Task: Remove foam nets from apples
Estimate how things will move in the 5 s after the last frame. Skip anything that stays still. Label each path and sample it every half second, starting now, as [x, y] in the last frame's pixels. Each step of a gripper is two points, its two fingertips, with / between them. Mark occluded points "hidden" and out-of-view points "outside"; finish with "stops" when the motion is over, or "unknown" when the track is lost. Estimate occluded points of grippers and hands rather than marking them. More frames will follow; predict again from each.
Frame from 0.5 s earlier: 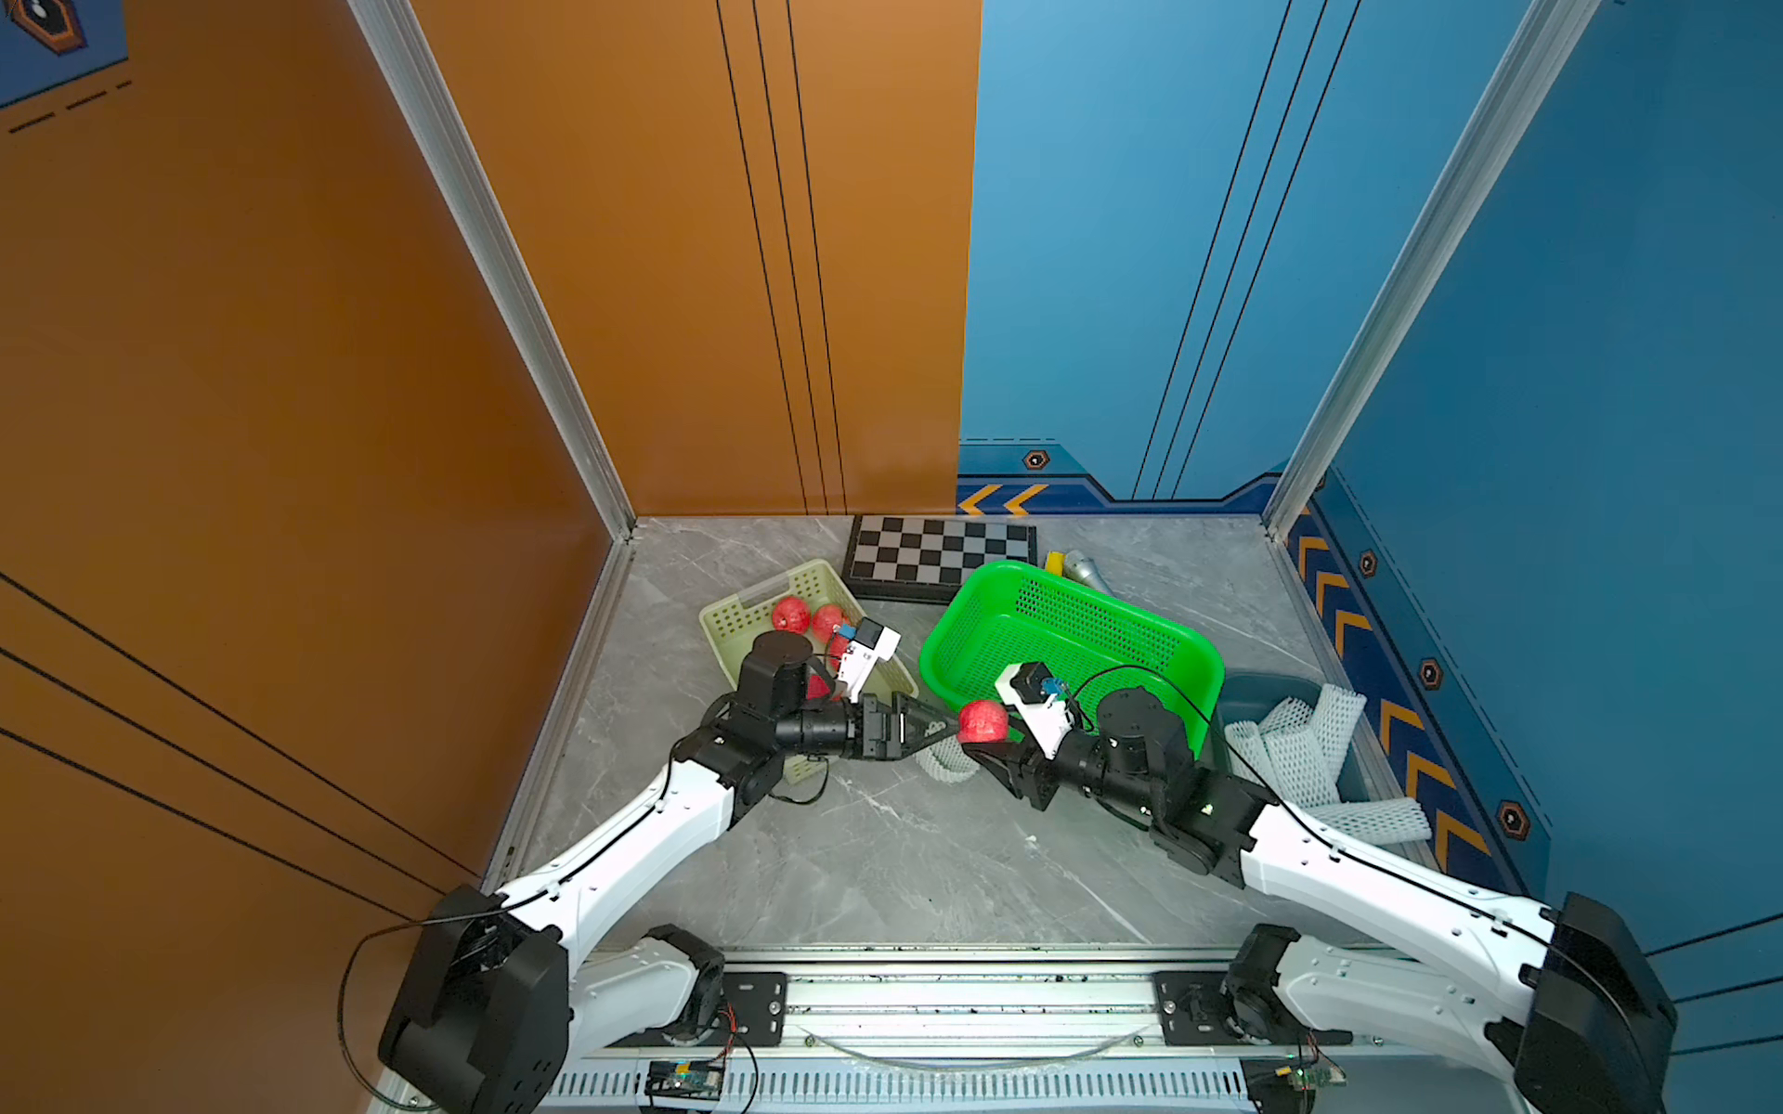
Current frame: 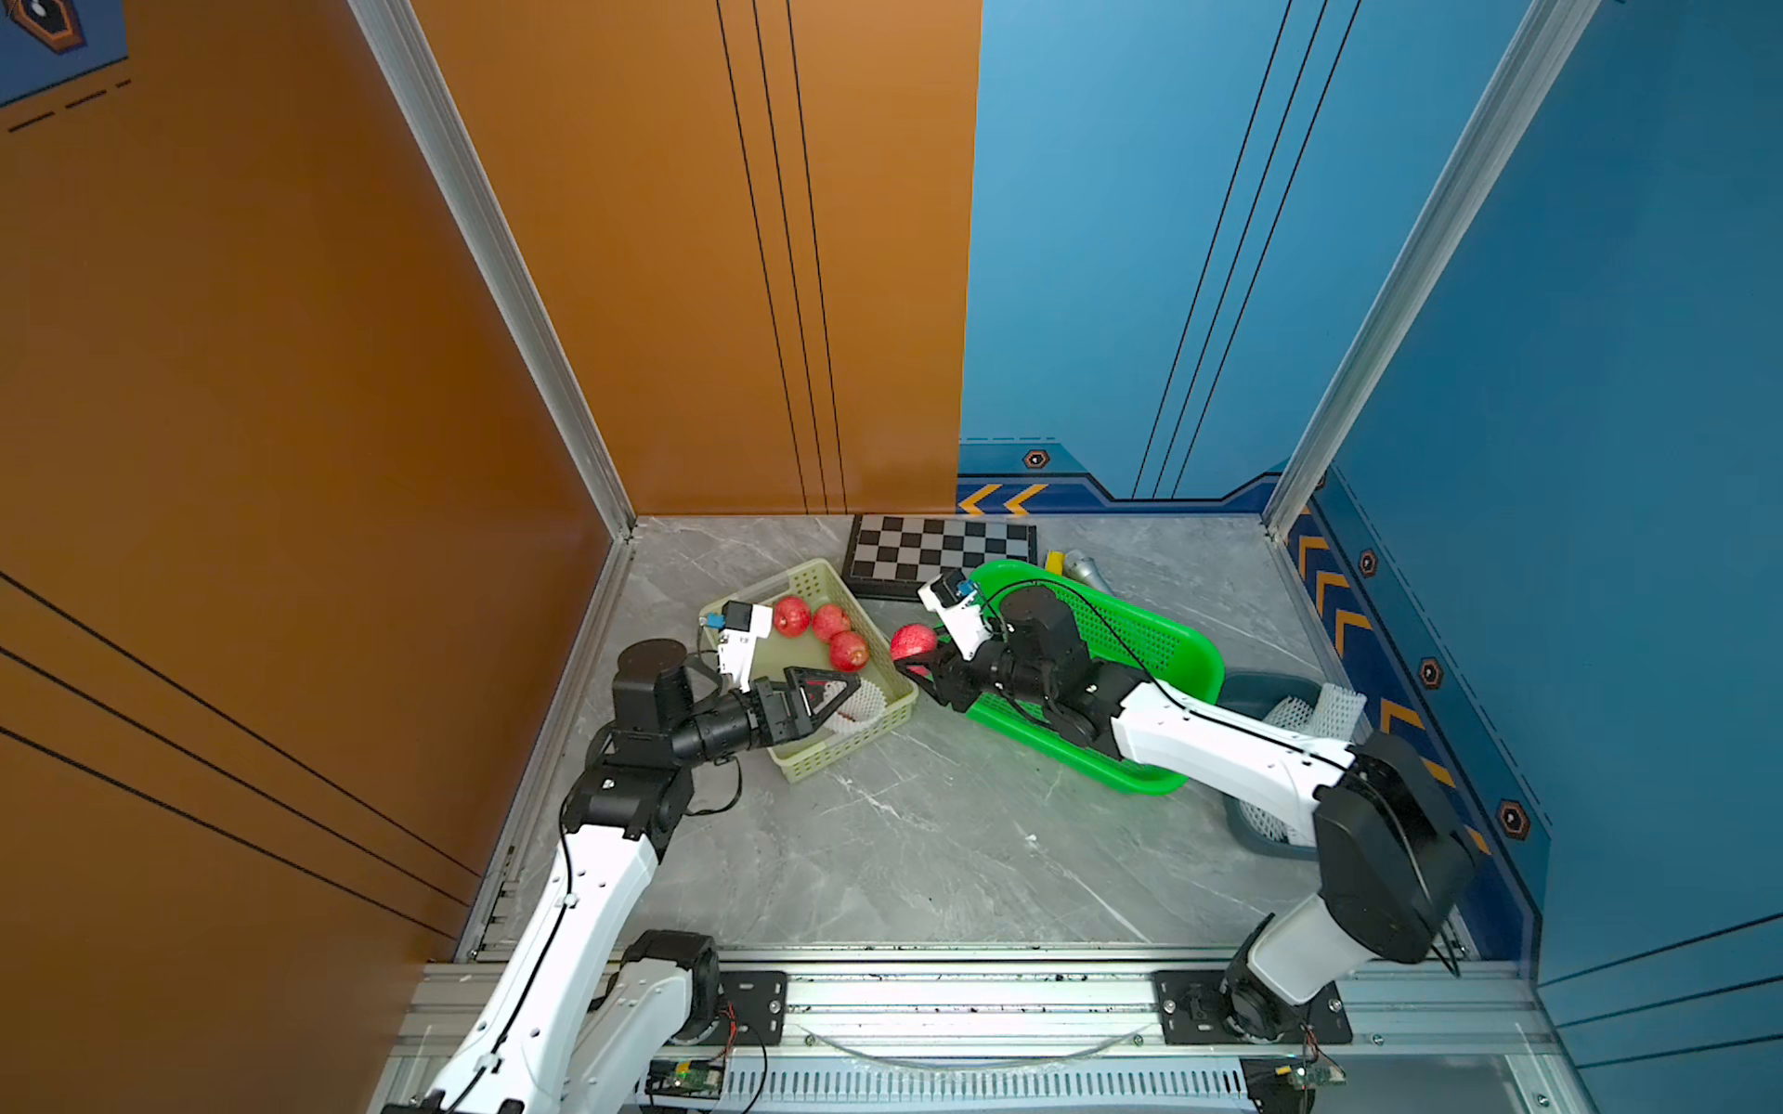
red apple: [911, 646] [872, 659] [833, 671] hidden hidden hidden [822, 691] [822, 691] [822, 691] [822, 691] hidden
white foam net: [855, 702] [832, 710] [808, 719] [869, 716] [942, 719] [953, 693] [1125, 667] [1290, 702] [1286, 731] stops
robot's left gripper: [825, 691]/[857, 682] [774, 703]/[811, 687] [777, 700]/[814, 686] [844, 695]/[873, 690] [921, 688]/[945, 694] [925, 683]/[947, 690] [861, 633]/[881, 626] [881, 648]/[900, 643] [910, 665]/[931, 661] stops
robot's right gripper: [900, 662]/[923, 640] [819, 691]/[844, 670] [826, 699]/[871, 663] [915, 734]/[954, 677] [915, 756]/[950, 692] [943, 692]/[953, 679] [1095, 649]/[1105, 645] [1327, 734]/[1348, 750] [1296, 711]/[1366, 769] [1268, 694]/[1331, 748] [1192, 653]/[1237, 683]

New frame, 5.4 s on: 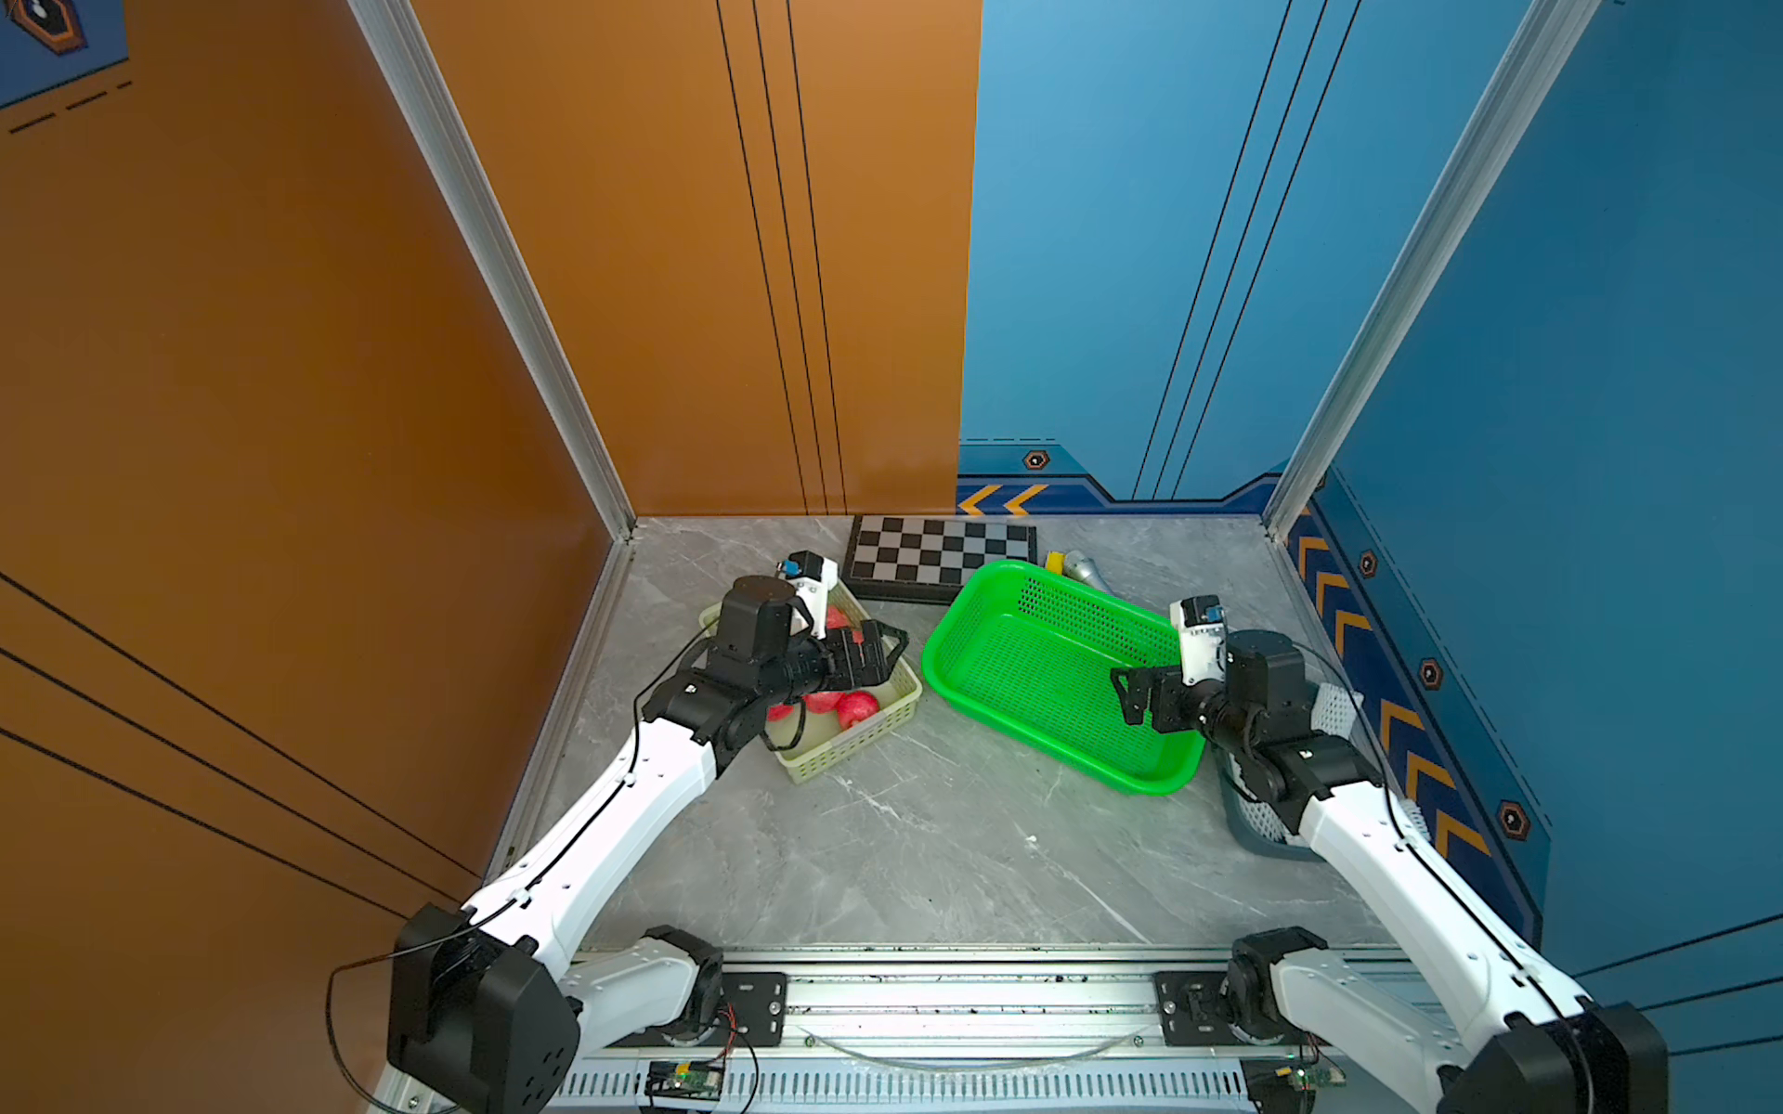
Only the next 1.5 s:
robot's left gripper: [848, 644]/[906, 639] [695, 665]/[767, 660] [650, 674]/[718, 659] [672, 669]/[741, 657]

